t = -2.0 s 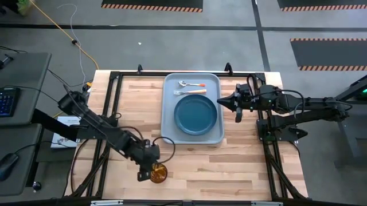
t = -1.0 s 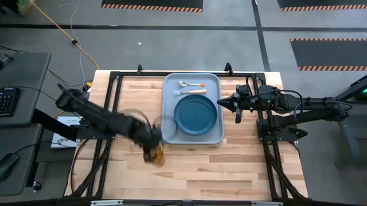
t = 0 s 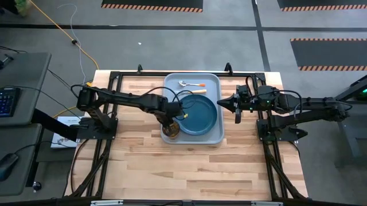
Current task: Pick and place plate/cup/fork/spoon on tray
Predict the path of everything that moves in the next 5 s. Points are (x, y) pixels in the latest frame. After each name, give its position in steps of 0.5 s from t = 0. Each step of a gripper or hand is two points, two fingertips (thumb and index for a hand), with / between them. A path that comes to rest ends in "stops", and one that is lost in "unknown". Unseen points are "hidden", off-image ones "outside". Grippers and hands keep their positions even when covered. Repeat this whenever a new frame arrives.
robot's left gripper: (169, 123)/(169, 123) (169, 123)/(170, 124) (169, 120)/(170, 124) (165, 108)/(169, 114) (154, 80)/(156, 85) (138, 69)/(137, 76) (95, 42)/(90, 51) (17, 15)/(11, 26) (89, 47)/(89, 55) (133, 89)/(133, 89) (137, 97)/(137, 97)
robot's right gripper: (217, 103)/(217, 103) (217, 103)/(217, 103) (217, 103)/(217, 103) (217, 103)/(217, 103) (217, 101)/(217, 101) (220, 93)/(220, 93) (261, 67)/(261, 67) (350, 17)/(350, 17) (278, 54)/(278, 54) (251, 102)/(251, 101) (245, 105)/(245, 105)

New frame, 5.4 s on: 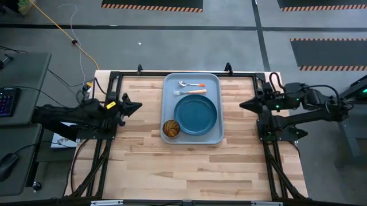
robot's left gripper: (142, 104)/(142, 104) (146, 114)/(146, 114) (144, 114)/(144, 114) (146, 116)/(146, 116) stops
robot's right gripper: (239, 106)/(239, 106) (240, 104)/(240, 104) (240, 105)/(240, 105) (239, 105)/(239, 105) (235, 111)/(235, 111) (238, 121)/(238, 121) (240, 124)/(240, 124) (234, 128)/(234, 128) stops

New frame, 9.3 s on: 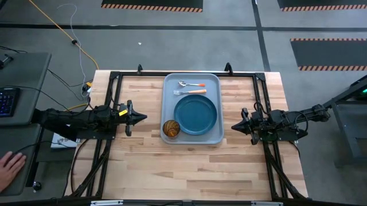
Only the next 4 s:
human hand: (0, 160)/(10, 153) (0, 161)/(7, 153) (0, 162)/(5, 154) stops

